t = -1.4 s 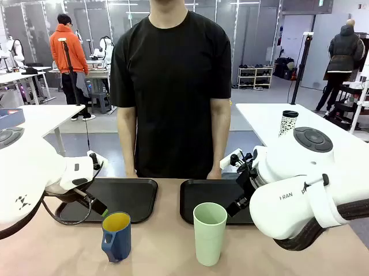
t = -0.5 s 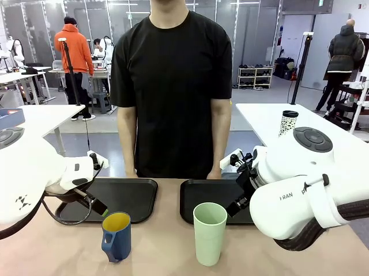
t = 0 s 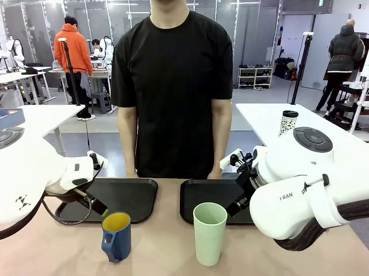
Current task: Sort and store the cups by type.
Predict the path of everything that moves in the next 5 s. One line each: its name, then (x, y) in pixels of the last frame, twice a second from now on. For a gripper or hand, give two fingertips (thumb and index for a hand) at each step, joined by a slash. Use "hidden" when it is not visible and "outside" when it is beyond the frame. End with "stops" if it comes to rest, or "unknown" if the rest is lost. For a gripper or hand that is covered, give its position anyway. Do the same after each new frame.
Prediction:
hand on the left: (139, 184)/(135, 194) (139, 184)/(135, 194) (139, 184)/(135, 194) (139, 184)/(135, 194) (139, 184)/(135, 194) (139, 184)/(135, 194) (139, 184)/(135, 194) (139, 184)/(134, 194) (138, 184)/(134, 194) (131, 184)/(127, 194) (126, 184)/(122, 193)
hand on the right: (206, 184)/(210, 194) (206, 184)/(210, 194) (206, 184)/(210, 194) (206, 184)/(210, 194) (206, 184)/(210, 194) (205, 184)/(209, 194) (203, 159)/(209, 167) (200, 133)/(208, 141) (208, 40)/(210, 45) (183, 150)/(199, 172) (180, 148)/(196, 170)
robot's left gripper: (104, 213)/(86, 200) (104, 213)/(86, 200) (104, 198)/(85, 186) (110, 169)/(88, 152) (109, 172)/(88, 155) (85, 178)/(62, 168) (69, 186)/(46, 179) stops
robot's right gripper: (249, 198)/(230, 213) (249, 198)/(230, 213) (260, 177)/(238, 190) (272, 127)/(244, 145) (274, 129)/(246, 148) (285, 154)/(259, 166) (293, 171)/(269, 180) stops

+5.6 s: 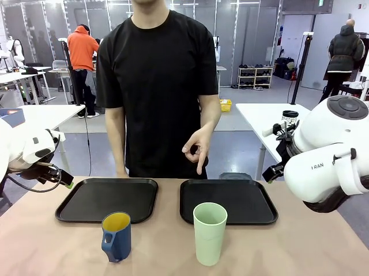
hand on the left: (130, 184)/(126, 194) (133, 184)/(129, 194) (134, 184)/(130, 194) stops
robot's right gripper: (292, 170)/(269, 180) (299, 162)/(293, 185) (286, 165)/(288, 189) (286, 169)/(289, 193) (270, 196)/(279, 220) (254, 204)/(263, 229) (244, 209)/(252, 233) (233, 203)/(242, 225) (233, 204)/(242, 225) (232, 206)/(241, 228) (222, 213)/(236, 235)

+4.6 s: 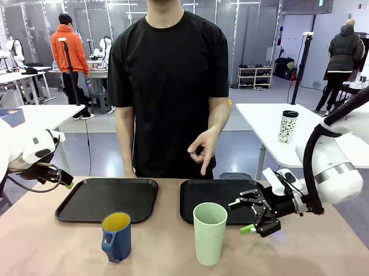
hand on the right: (189, 151)/(203, 175) (189, 151)/(202, 175) (188, 151)/(201, 175) (188, 152)/(201, 176) (188, 152)/(201, 176) (189, 153)/(202, 177) (189, 153)/(202, 178) (189, 154)/(202, 178) (190, 155)/(201, 175) (198, 164)/(202, 169) (208, 181)/(212, 190)
robot's right gripper: (230, 208)/(240, 230) (221, 213)/(235, 235) (214, 216)/(229, 238) (207, 220)/(223, 242) (201, 222)/(217, 244) (199, 226)/(215, 249) (197, 231)/(213, 252) (196, 229)/(212, 250) (195, 233)/(206, 248) (194, 231)/(210, 250) (196, 223)/(211, 243)

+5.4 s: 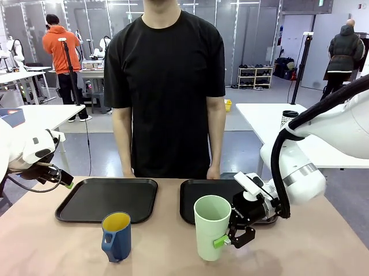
pale green cup: (212, 227) (212, 227) (212, 227) (212, 227) (212, 227) (217, 215) (223, 203) (233, 175) (237, 161) (236, 162) (233, 169)
hand on the right: (207, 183)/(211, 192) (206, 183)/(210, 192) (204, 175)/(208, 183) (195, 135)/(203, 143) (192, 151)/(204, 170) (191, 150)/(202, 170) (189, 150)/(201, 169) (191, 151)/(202, 170) stops
robot's right gripper: (196, 223)/(212, 244) (196, 223)/(212, 244) (196, 223)/(212, 244) (196, 223)/(212, 244) (196, 223)/(212, 244) (197, 223)/(213, 244) (208, 203)/(222, 221) (222, 169)/(231, 183) (226, 156)/(233, 168) (226, 157)/(233, 168) (224, 165)/(230, 176)

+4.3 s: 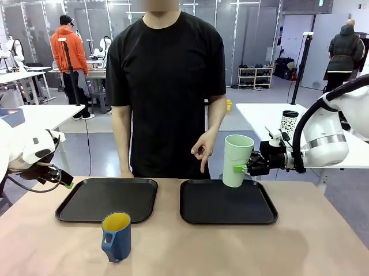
pale green cup: (237, 160) (234, 166) (231, 172) (228, 179) (227, 180) stops
hand on the right: (192, 152)/(202, 172) (192, 153)/(202, 173) (192, 153)/(202, 173) (193, 154)/(202, 174) (199, 162)/(206, 179) (205, 170)/(211, 184) (211, 178)/(216, 189) (208, 181)/(212, 191) stops
robot's right gripper: (227, 157)/(233, 168) (226, 160)/(232, 172) (221, 170)/(226, 181) (219, 176)/(224, 187) (218, 179)/(222, 189) (219, 178)/(224, 190) (222, 178)/(227, 190) (229, 180)/(234, 192) (242, 183)/(246, 194) stops

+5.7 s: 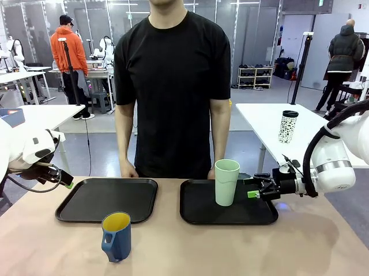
hand on the left: (138, 177)/(130, 185) (118, 59)/(106, 50) (137, 163)/(120, 187) (138, 164)/(121, 188) (140, 166)/(123, 190) stops
hand on the right: (208, 182)/(212, 192) (207, 181)/(212, 190) (204, 177)/(208, 185) (205, 178)/(210, 186) (207, 178)/(212, 188) (209, 179)/(213, 189) stops
robot's left gripper: (70, 186)/(47, 181) (70, 186)/(47, 181) (70, 186)/(47, 181) (70, 186)/(47, 181) (70, 186)/(47, 181) (70, 186)/(47, 181) (70, 186)/(47, 181) (71, 187)/(48, 181) (57, 215)/(46, 199) (40, 223)/(45, 200) (40, 223)/(45, 200)
robot's right gripper: (243, 183)/(247, 194) (265, 179)/(268, 193) (288, 193)/(290, 211) (295, 197)/(295, 214) stops

